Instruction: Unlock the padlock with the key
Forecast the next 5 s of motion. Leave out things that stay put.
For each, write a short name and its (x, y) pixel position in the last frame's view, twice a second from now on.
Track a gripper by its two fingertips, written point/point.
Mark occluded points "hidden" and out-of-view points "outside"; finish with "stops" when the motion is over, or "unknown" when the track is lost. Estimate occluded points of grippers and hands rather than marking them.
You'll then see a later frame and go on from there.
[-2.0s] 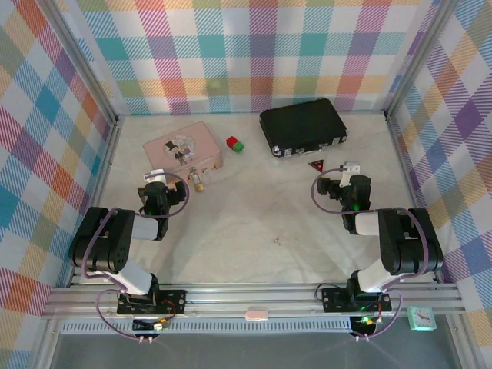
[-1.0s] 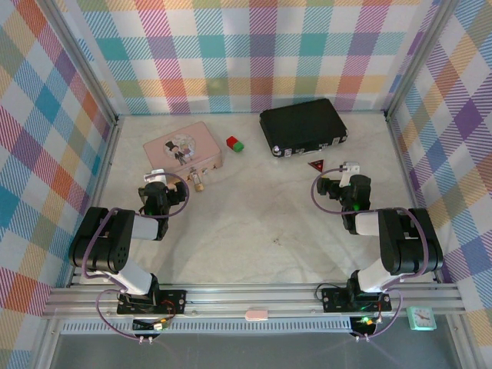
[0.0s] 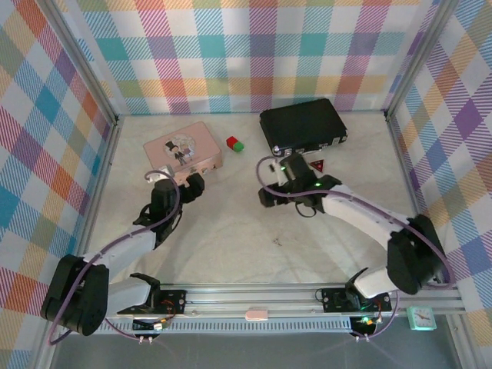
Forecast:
small silver key: (276, 241) (276, 241) hidden hidden (254, 178) (246, 167) (243, 165) (243, 165) (246, 164) stops
robot's left gripper: (175, 186)/(196, 176) (174, 195)/(195, 181) (172, 194)/(193, 180) (173, 193)/(192, 178) (214, 180)/(224, 162) (241, 172)/(243, 153) (245, 167)/(245, 150) (246, 164)/(245, 150) (244, 159)/(244, 154) (242, 155)/(242, 155) (250, 144)/(250, 144)
robot's right gripper: (263, 196)/(283, 189) (266, 240)/(278, 234) (271, 245)/(280, 241) (270, 237)/(271, 237) (259, 186)/(259, 186) (248, 163)/(248, 163) (244, 163)/(244, 163) (244, 165)/(244, 165) (250, 162)/(250, 162) (252, 162)/(255, 164) (258, 159)/(261, 161)

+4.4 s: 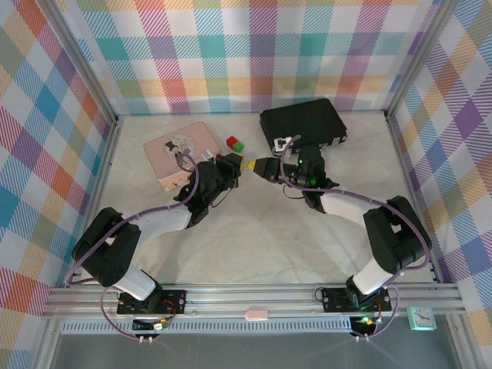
robot's left gripper: (243, 156)/(243, 156) (248, 144)/(248, 144) (251, 145)/(252, 145) (250, 144)/(251, 144) (250, 144)/(250, 144) (252, 145)/(252, 145) (250, 148)/(253, 148) (220, 147)/(229, 140) (235, 161)/(240, 150) (240, 162)/(243, 152) (239, 159)/(240, 157)
robot's right gripper: (250, 164)/(252, 165) (258, 159)/(262, 162) (256, 160)/(257, 160) (255, 161)/(255, 161) (254, 160)/(255, 160) (253, 159)/(254, 159) (252, 159)/(252, 159) (250, 166)/(250, 166) (246, 166)/(246, 166) (245, 167)/(245, 166) (241, 166)/(241, 166)

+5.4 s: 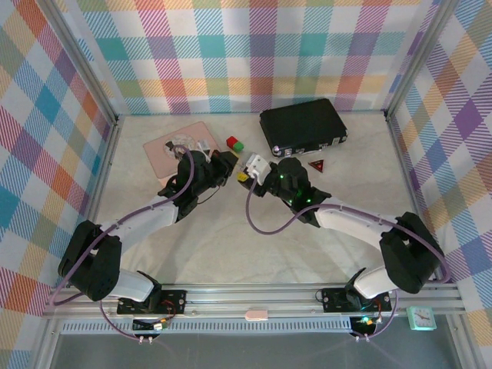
small silver key: (239, 165) (243, 160) (247, 155) (247, 154) (246, 154) (245, 153) (244, 153) (245, 156) (247, 165) (249, 178) (254, 190)
robot's left gripper: (238, 156)/(238, 156) (242, 141)/(242, 141) (247, 141)/(247, 141) (248, 141)/(248, 141) (247, 142)/(247, 142) (245, 141)/(245, 141) (242, 142)/(245, 141) (212, 148)/(221, 140) (208, 161)/(221, 150) (192, 175)/(210, 161) (184, 187)/(202, 176)
robot's right gripper: (239, 173)/(246, 163) (251, 161)/(260, 156) (251, 155)/(254, 154) (250, 155)/(251, 155) (248, 153)/(249, 153) (246, 155)/(247, 155) (246, 155)/(246, 155) (250, 158)/(250, 158) (253, 167)/(253, 167) (254, 177)/(254, 177) (259, 193)/(260, 193)

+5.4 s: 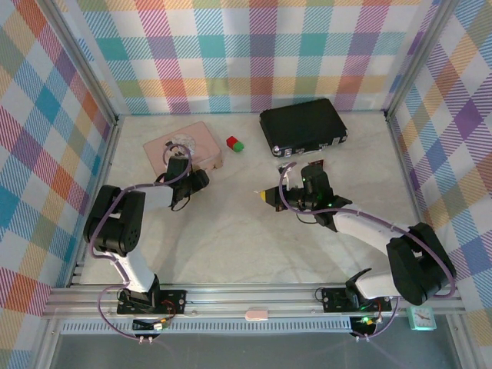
pink tin case: (183, 153) (182, 154) (182, 154) (184, 154) (188, 152) (193, 149) stops
small silver key: (258, 192) (258, 192) (258, 191) (250, 193) (236, 196) (228, 195) (228, 191) (228, 187) stops
robot's left gripper: (191, 185)/(204, 178) (193, 184)/(201, 180) (200, 181)/(202, 180) (204, 186)/(205, 185) (214, 178)/(215, 176) (219, 173)/(220, 171) stops
robot's right gripper: (262, 194)/(262, 194) (263, 193)/(263, 193) (263, 193)/(263, 193) (259, 192)/(259, 192) (241, 197)/(241, 197) (232, 196)/(232, 197) (230, 190)/(230, 190) stops

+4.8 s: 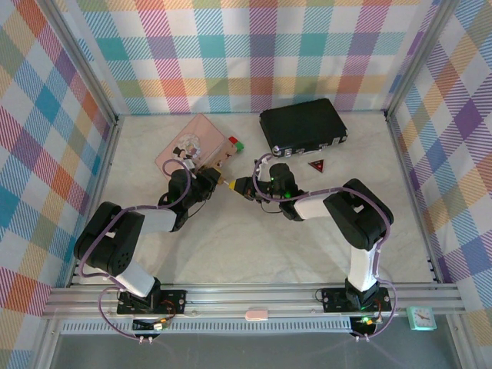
pink tin case: (196, 150) (197, 150) (198, 150) (196, 151) (194, 151) (192, 152) (189, 151) (185, 150) (184, 152) (184, 166) (186, 170)
brass padlock: (218, 178) (220, 178) (221, 178) (219, 178) (217, 178) (215, 178) (212, 172) (210, 166) (210, 168) (212, 180) (215, 184)
small silver key: (227, 183) (228, 185) (228, 185) (225, 184) (222, 183) (219, 182) (217, 176) (216, 170) (215, 172) (218, 184) (220, 189)
robot's left gripper: (220, 174)/(221, 172) (221, 174)/(222, 172) (222, 174)/(223, 172) (222, 174)/(223, 172) (220, 171)/(220, 169) (217, 173)/(218, 171) (215, 163)/(216, 161) (210, 160)/(211, 159) (210, 164)/(211, 162) (212, 176)/(214, 174) (212, 178)/(213, 177)
robot's right gripper: (231, 186)/(231, 186) (232, 189)/(232, 189) (232, 189)/(232, 189) (231, 188)/(231, 188) (226, 182)/(226, 182) (223, 183)/(223, 183) (222, 174)/(222, 174) (217, 170)/(217, 170) (219, 169)/(219, 174) (227, 171)/(226, 180) (230, 189)/(235, 192)

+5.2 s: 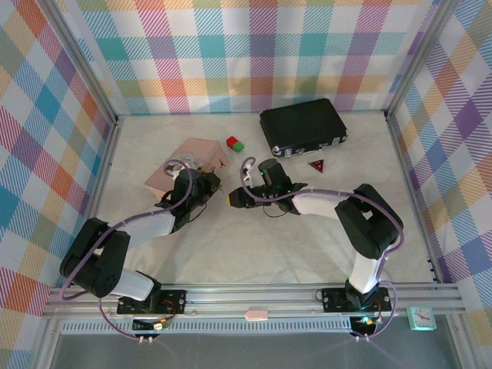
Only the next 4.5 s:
pink tin case: (187, 170) (188, 170) (188, 170) (190, 169) (198, 163) (202, 161) (199, 165) (196, 165) (193, 165) (192, 163)
robot's right gripper: (227, 201)/(232, 200) (224, 201)/(229, 196) (221, 194)/(224, 191) (222, 193)/(223, 192) (224, 190)/(225, 190) (232, 178)/(232, 178) (232, 177)/(234, 178) (230, 193)/(233, 194) (225, 187)/(227, 190) (224, 184)/(225, 186)

